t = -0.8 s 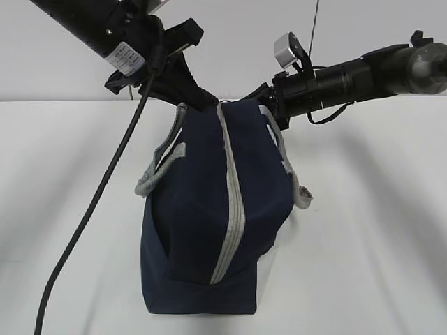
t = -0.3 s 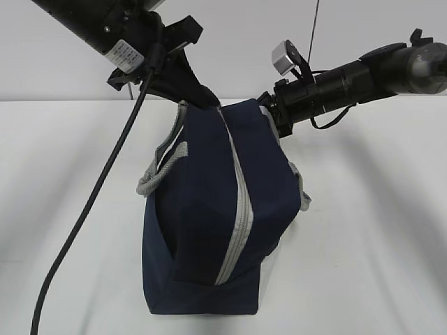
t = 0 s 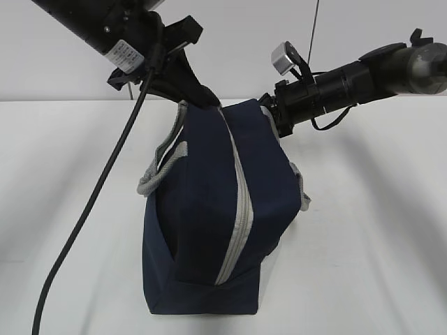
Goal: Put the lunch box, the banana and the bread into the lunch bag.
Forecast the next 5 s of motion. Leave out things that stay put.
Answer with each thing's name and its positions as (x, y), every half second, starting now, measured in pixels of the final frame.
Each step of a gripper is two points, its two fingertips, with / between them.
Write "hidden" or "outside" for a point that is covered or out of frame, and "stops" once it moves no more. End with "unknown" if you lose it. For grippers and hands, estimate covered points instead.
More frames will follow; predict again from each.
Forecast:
navy lunch bag with gray handles: (218, 206) (220, 205) (213, 204) (208, 205) stops
robot's left gripper: (205, 101)/(206, 101) (201, 98)/(212, 93) (183, 80)/(201, 72) (145, 51)/(167, 44) (100, 54)/(126, 48) (20, 12)/(50, 9) outside outside outside stops
robot's right gripper: (233, 127)/(233, 127) (230, 123)/(232, 116) (261, 95)/(267, 91) (281, 81)/(291, 90) (337, 65)/(359, 75) (390, 46)/(417, 56) outside outside outside outside outside

